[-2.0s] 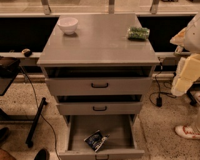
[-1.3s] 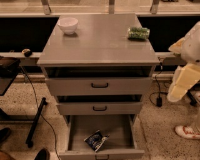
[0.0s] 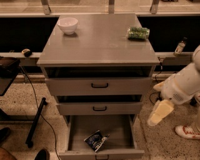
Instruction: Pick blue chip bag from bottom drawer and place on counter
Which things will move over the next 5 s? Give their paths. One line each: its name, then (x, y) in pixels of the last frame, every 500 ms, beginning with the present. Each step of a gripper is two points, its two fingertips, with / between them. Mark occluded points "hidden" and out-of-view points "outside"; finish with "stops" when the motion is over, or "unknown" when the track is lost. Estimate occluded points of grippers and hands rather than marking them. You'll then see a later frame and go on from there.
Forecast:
robot gripper with yellow fingers: (151, 124)/(154, 88) (146, 131)/(146, 96) (142, 135)/(143, 102) (137, 137)/(143, 109) (134, 137)/(143, 116) (128, 138)/(141, 123) (116, 139)/(133, 130) (107, 142)/(124, 136) (107, 140)/(122, 138) (101, 138)/(116, 138) (96, 137)/(109, 139)

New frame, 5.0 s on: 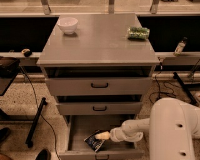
blue chip bag: (96, 141) (96, 141) (96, 141) (100, 139) (104, 138) (114, 131) (124, 124) (129, 112) (134, 104) (137, 96) (135, 92)
robot gripper with yellow fingers: (96, 137)/(109, 139) (95, 138)/(105, 140) (97, 140)/(100, 140) (101, 137)/(104, 137) (105, 135)/(107, 134) (114, 127)/(116, 126) (123, 119)/(125, 118) (130, 106)/(131, 104) (134, 98)/(135, 96) (136, 89)/(137, 87) (133, 85)/(135, 82)

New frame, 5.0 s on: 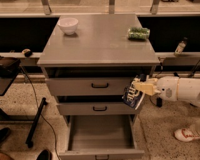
blue chip bag: (135, 92) (133, 88) (121, 74) (106, 46) (89, 30) (76, 34) (62, 38) (62, 34) (65, 31) (73, 31) (77, 33)
robot gripper with yellow fingers: (133, 85)/(135, 82) (130, 80)/(132, 77) (119, 66)/(121, 63) (101, 37)/(103, 33) (83, 21)/(85, 18) (70, 24)/(72, 21) (57, 28)/(59, 25) (57, 25)/(60, 23) (62, 22)/(64, 20) (72, 21)/(74, 20) (79, 24)/(80, 22)

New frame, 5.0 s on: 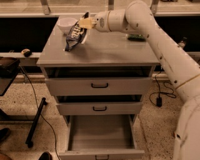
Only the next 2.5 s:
blue chip bag: (77, 33) (81, 40) (83, 45) (82, 44) (81, 42) (83, 45)
robot gripper with yellow fingers: (79, 24)/(80, 22) (86, 32)/(88, 30) (90, 38)/(92, 36) (88, 39)/(94, 35) (82, 42)/(96, 34) (88, 37)/(105, 33)

